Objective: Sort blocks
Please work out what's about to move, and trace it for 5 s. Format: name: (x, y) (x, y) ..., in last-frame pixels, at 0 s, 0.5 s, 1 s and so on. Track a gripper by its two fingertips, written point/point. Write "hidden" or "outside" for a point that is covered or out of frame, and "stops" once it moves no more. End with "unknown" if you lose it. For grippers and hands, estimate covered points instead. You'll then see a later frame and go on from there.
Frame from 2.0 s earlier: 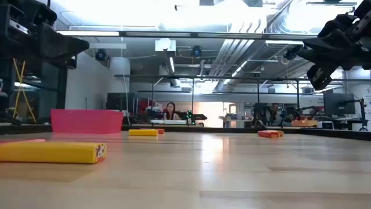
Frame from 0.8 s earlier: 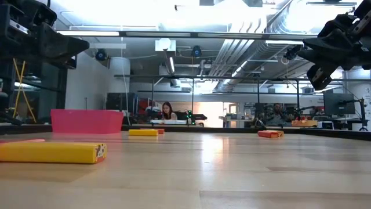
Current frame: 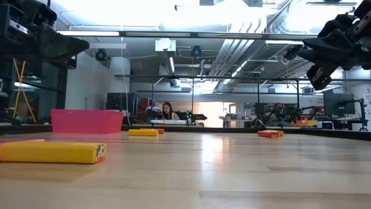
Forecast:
green block: (275, 133) (275, 133) (275, 133) (275, 133) (275, 133) (275, 133) (275, 133) (275, 133) (275, 133) (279, 121) (286, 78)
robot's right gripper: (296, 54)/(296, 54) (296, 54)/(296, 54) (296, 54)/(296, 54) (288, 25)/(288, 25) (268, 32)/(268, 32) (272, 87)/(274, 87) (272, 122)/(285, 123) (274, 128)/(286, 129) (277, 136)/(282, 136) (281, 127)/(281, 127) (267, 82)/(267, 82)

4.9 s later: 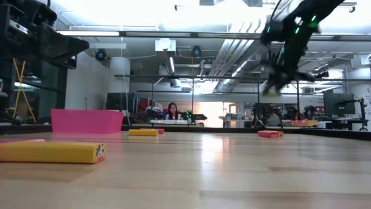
green block: (270, 94) (350, 15) hidden hidden hidden hidden hidden hidden hidden hidden hidden
green block: hidden hidden hidden hidden hidden hidden hidden hidden (177, 133) (187, 133) (197, 133)
robot's right gripper: (270, 95)/(270, 95) (359, 20)/(359, 20) outside outside outside (160, 82)/(169, 91) (144, 119)/(155, 123) (164, 133)/(172, 135) (189, 133)/(198, 132) (192, 134)/(193, 134) (206, 96)/(206, 96)

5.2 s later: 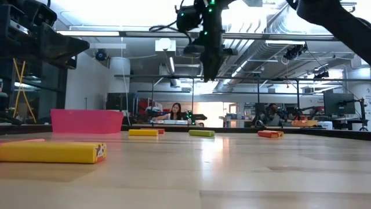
green block: (202, 134) (202, 134) (202, 134) (221, 119) (268, 82) (316, 46) (344, 24) hidden hidden hidden hidden
robot's left gripper: (87, 46)/(87, 46) (87, 46)/(87, 46) (87, 46)/(87, 46) (87, 46)/(87, 46) (87, 46)/(87, 46) (88, 46)/(87, 46) (88, 47)/(88, 47) (88, 47)/(88, 47) (88, 47)/(88, 47) (88, 47)/(88, 47) outside
robot's right gripper: (212, 81)/(212, 81) (203, 116)/(204, 116) (197, 127)/(204, 126) (198, 136)/(200, 136) (201, 124)/(201, 124) (218, 61)/(218, 61) outside outside outside outside/(215, 10) outside/(201, 5)

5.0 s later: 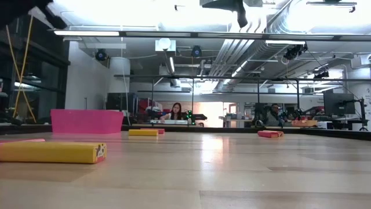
yellow block: (143, 132) (143, 132) (143, 132) (143, 132) (123, 117) (39, 39) hidden hidden hidden hidden hidden
robot's left gripper: outside (132, 37)/(132, 35) (146, 104)/(149, 102) (142, 132)/(144, 133) (133, 133)/(133, 133) (66, 53)/(66, 50) outside outside (128, 54)/(130, 40) (183, 70)/(191, 58) (178, 41)/(183, 31)
robot's right gripper: outside/(201, 5) outside/(201, 10) outside/(202, 2) outside outside outside outside/(216, 3) outside/(216, 3) outside (240, 41)/(246, 46) (277, 110)/(277, 110)

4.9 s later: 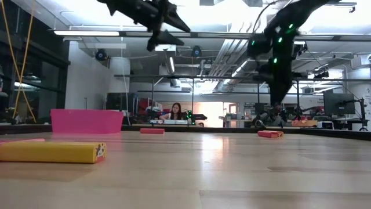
yellow block: (274, 134) (274, 134) (274, 134) (274, 134) (274, 134) (275, 134) (225, 63) (207, 34) (198, 15) (194, 10) (192, 9)
robot's left gripper: (183, 43)/(188, 32) (167, 44)/(171, 35) (166, 46)/(169, 37) (165, 46)/(169, 38) (165, 46)/(169, 38) (168, 43)/(172, 35) (179, 25)/(182, 21) (190, 23)/(196, 20) (192, 16)/(199, 13) (195, 14)/(201, 10) (195, 18)/(196, 18)
robot's right gripper: (277, 104)/(278, 104) (275, 125)/(275, 125) (272, 126)/(272, 126) (268, 127)/(275, 126) (272, 139)/(280, 138) (273, 134)/(273, 134) (224, 73)/(224, 73) (204, 27)/(204, 27) (200, 11)/(200, 11) (196, 9)/(196, 9) (195, 11)/(195, 12)

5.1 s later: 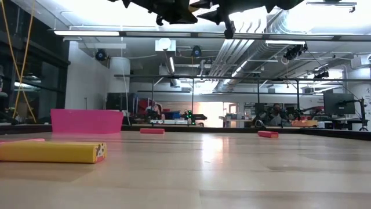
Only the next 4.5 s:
yellow block: (51, 152) (51, 152) (51, 152) (51, 152) (51, 152) (51, 152) (51, 152) (51, 152) (59, 135) (98, 52)
pink block: (15, 146) (15, 146) (15, 146) (15, 146) (15, 146) (15, 146) (15, 146) (15, 146) (13, 146) (5, 146)
robot's left gripper: (195, 20)/(196, 19) (134, 55)/(134, 54) outside outside outside (106, 69)/(98, 54) (87, 81)/(58, 69) (88, 105)/(54, 95) (87, 159)/(53, 165) (87, 129)/(84, 129)
robot's right gripper: (195, 12)/(196, 15) (217, 6)/(223, 14) (217, 20)/(221, 28) (216, 20)/(221, 28) (212, 15)/(216, 25) outside/(211, 4) outside outside outside outside

